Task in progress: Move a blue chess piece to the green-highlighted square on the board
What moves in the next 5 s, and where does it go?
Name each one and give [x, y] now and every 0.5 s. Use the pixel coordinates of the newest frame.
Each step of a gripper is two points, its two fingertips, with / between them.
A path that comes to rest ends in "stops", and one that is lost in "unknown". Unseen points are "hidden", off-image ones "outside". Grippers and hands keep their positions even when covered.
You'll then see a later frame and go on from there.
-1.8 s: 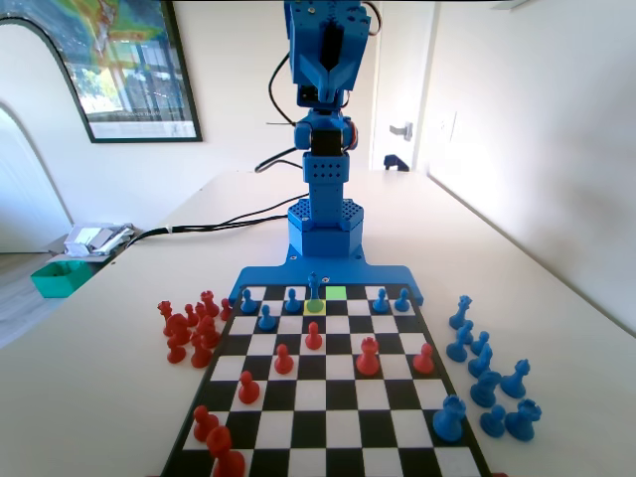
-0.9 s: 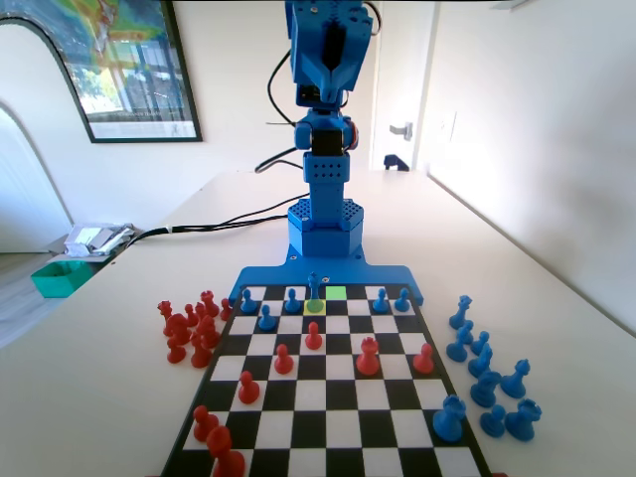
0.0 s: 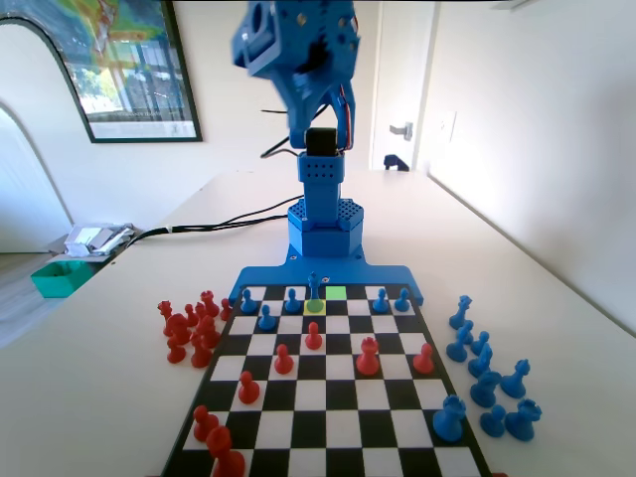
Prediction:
gripper: [292, 165]/[292, 165] [270, 219]/[275, 217] [275, 259]/[285, 254] [292, 287]/[302, 281] [305, 298]/[315, 292] [315, 299]/[324, 293] [311, 301]/[320, 295] [308, 308]/[317, 302] [313, 313]/[322, 307] [315, 314]/[321, 310] [315, 307]/[319, 304]

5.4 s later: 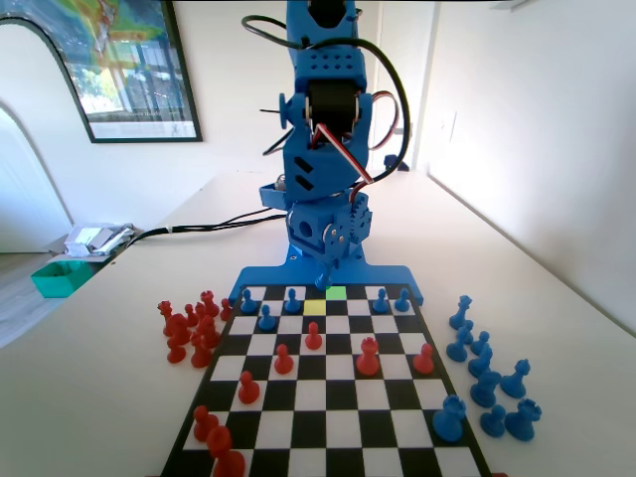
blue chess king: [326, 271] [334, 273] [337, 278] stops
gripper: [324, 292]/[327, 289] [334, 294]/[337, 291] [338, 300]/[341, 297] [338, 302]/[341, 300] [338, 305]/[343, 301] [337, 304]/[345, 298] [336, 293]/[342, 288] [336, 262]/[336, 262] [339, 226]/[339, 226] [323, 185]/[323, 185] [316, 128]/[316, 128]

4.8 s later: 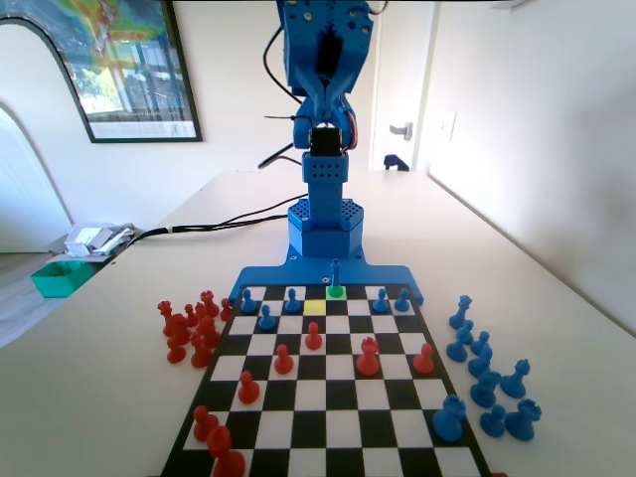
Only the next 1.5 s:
gripper: [315, 150]/[315, 150] [315, 110]/[315, 110] [315, 122]/[315, 122] [315, 121]/[316, 121]

